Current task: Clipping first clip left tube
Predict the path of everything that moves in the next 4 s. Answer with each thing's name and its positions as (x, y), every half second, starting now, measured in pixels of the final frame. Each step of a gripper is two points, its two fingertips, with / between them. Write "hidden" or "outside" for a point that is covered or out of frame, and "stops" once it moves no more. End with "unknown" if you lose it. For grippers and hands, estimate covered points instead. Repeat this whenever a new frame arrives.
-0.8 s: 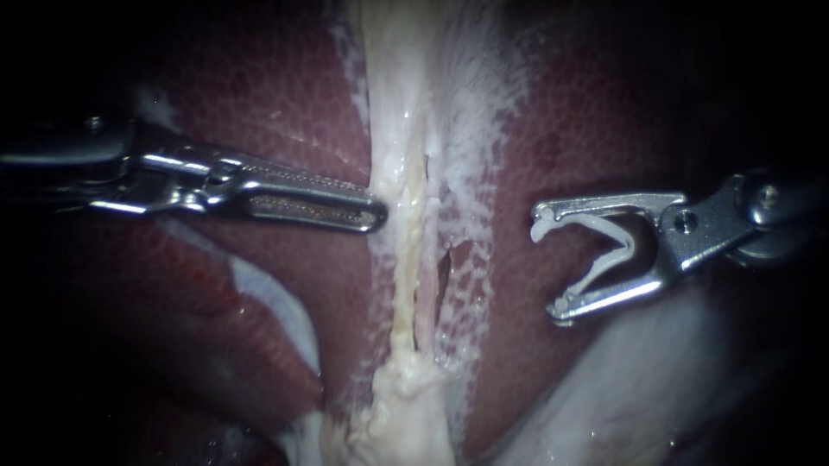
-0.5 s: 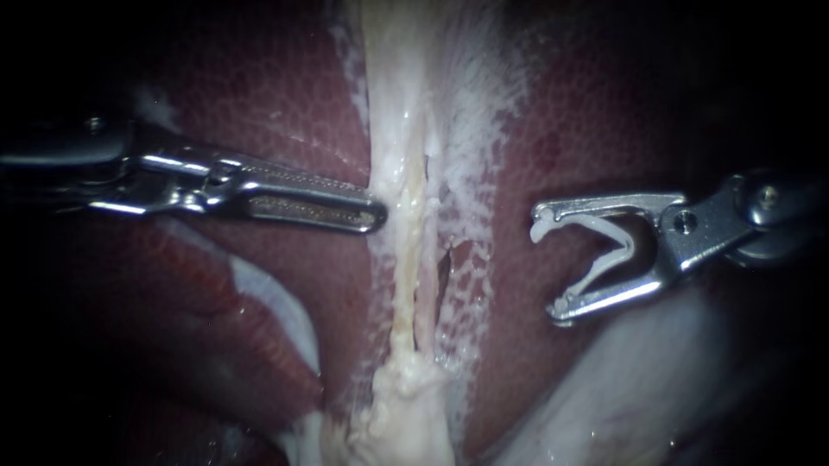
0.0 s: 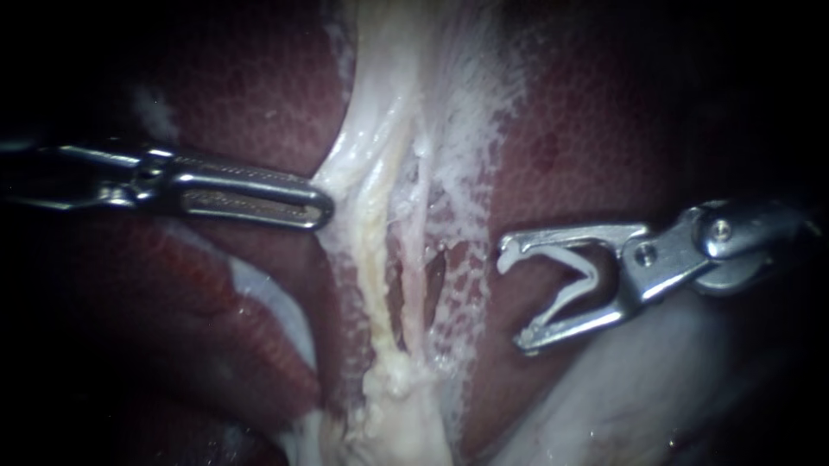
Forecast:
white surgical clip: (554, 287) (494, 324) (445, 336) (407, 350) (406, 374) (378, 378) (356, 376) stops
yellowish tube with attached white tissue: (369, 228) (348, 233) (348, 234) stops
left gripper: (330, 212)/(324, 199) (302, 215)/(295, 203) (302, 218)/(295, 207) (302, 222)/(296, 210) (303, 222)/(296, 211) (307, 223)/(300, 212) (310, 224)/(304, 213) stops
right gripper: (500, 245)/(519, 348) (444, 285)/(460, 381) (402, 298)/(412, 391) (368, 313)/(374, 403) (368, 336)/(374, 423) (340, 339)/(350, 426) (318, 338)/(330, 425) (315, 351)/(325, 416) (315, 378)/(319, 397)

